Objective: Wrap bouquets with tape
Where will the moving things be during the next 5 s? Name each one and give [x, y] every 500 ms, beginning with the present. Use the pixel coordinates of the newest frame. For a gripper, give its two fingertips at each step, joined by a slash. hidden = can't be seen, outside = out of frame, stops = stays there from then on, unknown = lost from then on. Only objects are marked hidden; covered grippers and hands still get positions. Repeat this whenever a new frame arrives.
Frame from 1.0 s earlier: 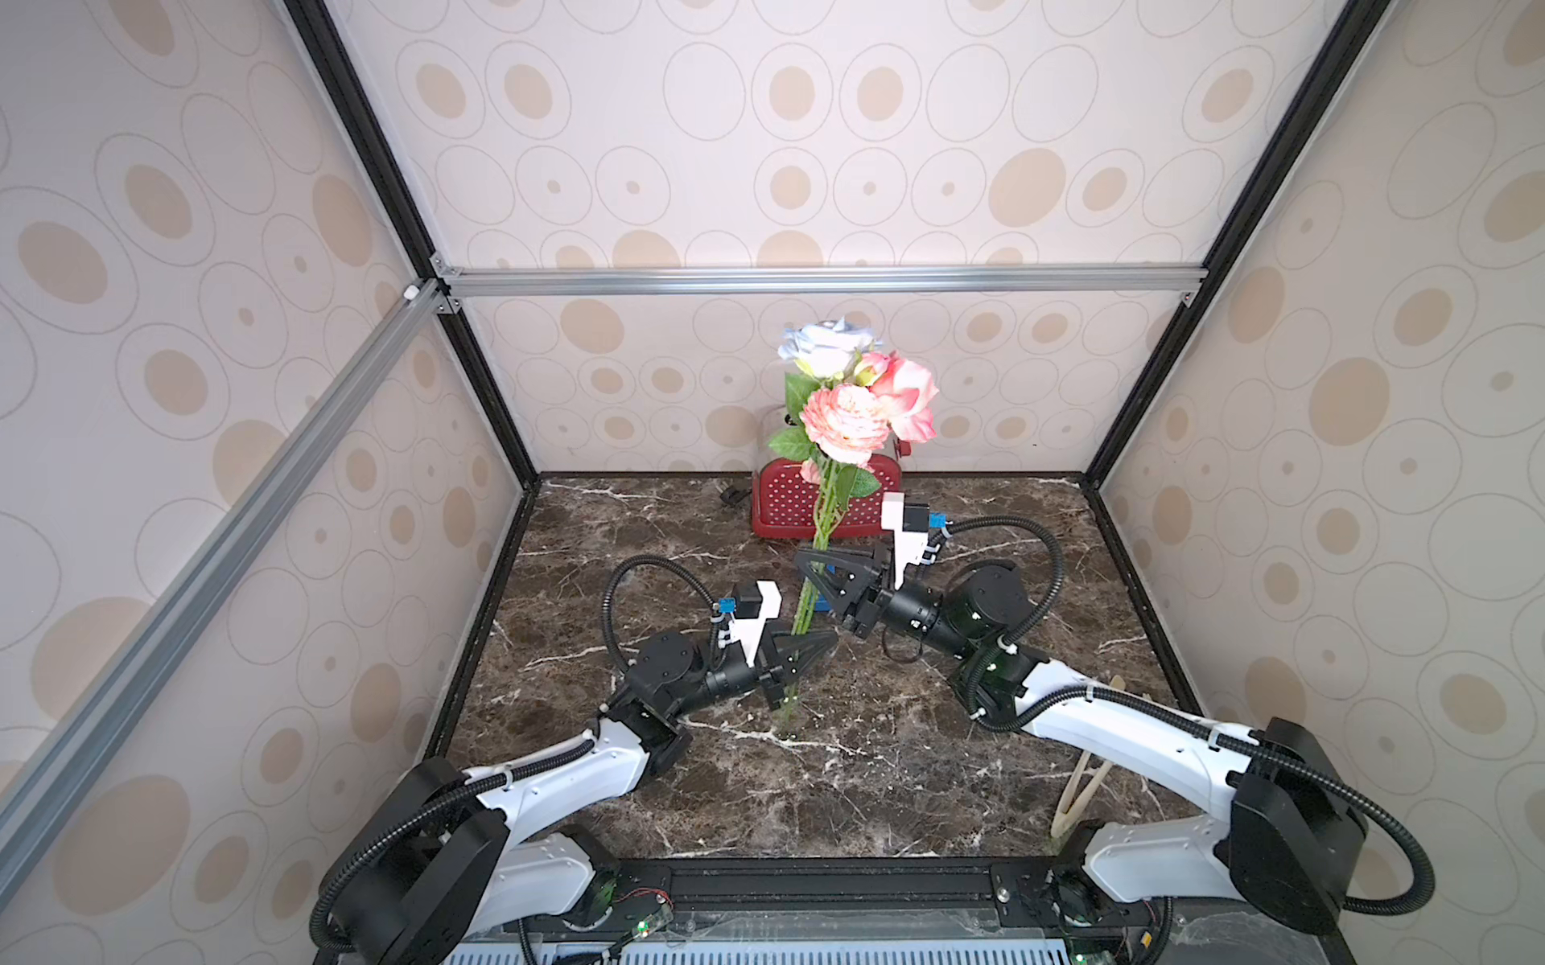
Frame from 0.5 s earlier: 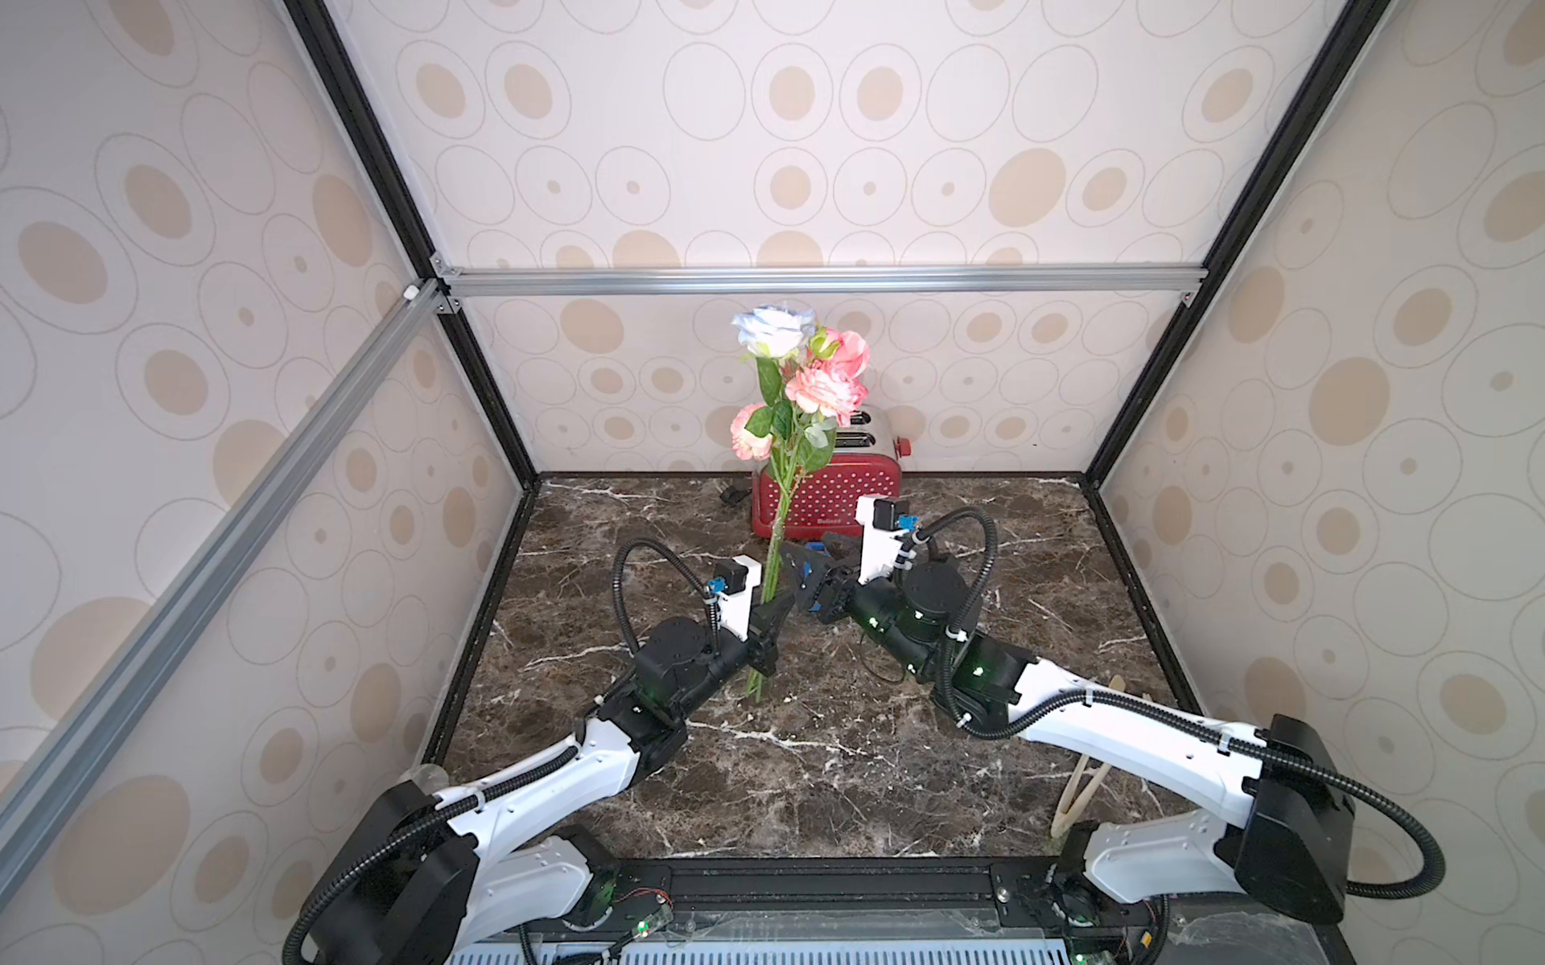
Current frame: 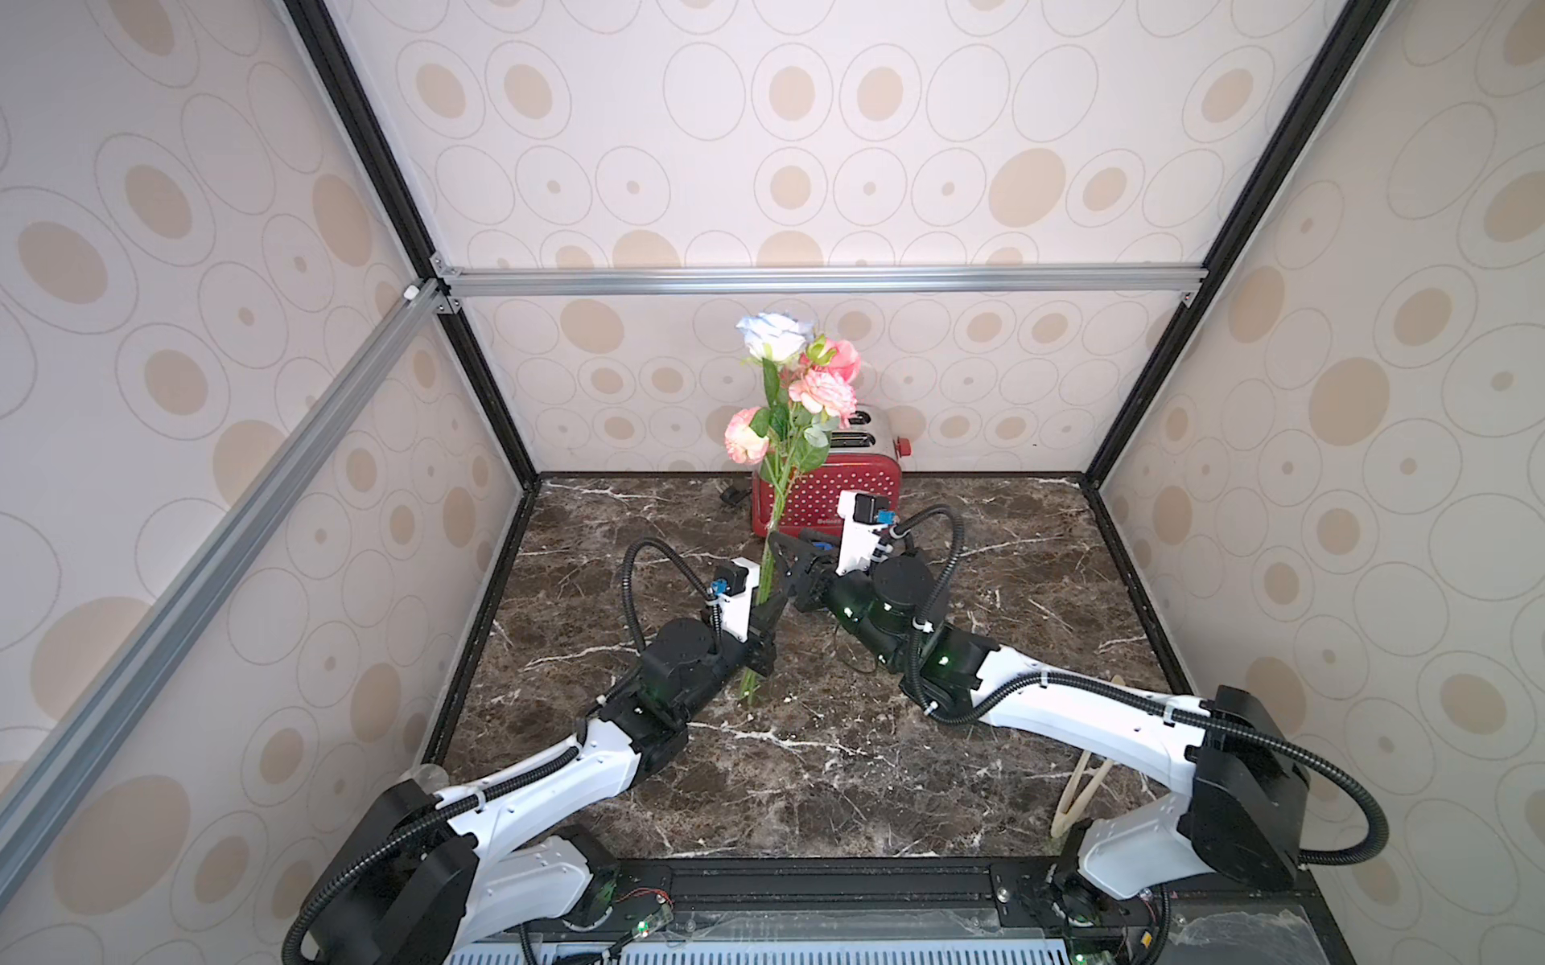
pink and white flower bouquet: [789, 449] [792, 455] [793, 462] [775, 474] [720, 525] [681, 582] [693, 608] stops
robot's left gripper: [786, 596]/[787, 597] [782, 598]/[783, 598] [784, 603]/[786, 604] [778, 608]/[780, 608] [727, 647]/[729, 647] [710, 687]/[712, 686] [679, 675]/[730, 660] [596, 586]/[659, 569] [556, 633]/[616, 613] [574, 613]/[634, 602] [573, 610]/[633, 599]
robot's right gripper: [774, 536]/[800, 532] [759, 527]/[785, 525] [763, 520]/[764, 520] [764, 540]/[800, 537] [887, 604]/[930, 598] [962, 631]/[1010, 629] [966, 630]/[1019, 624] [990, 586]/[1044, 586] [1001, 609]/[1055, 614] [985, 614]/[1038, 615] [975, 604]/[1029, 601]

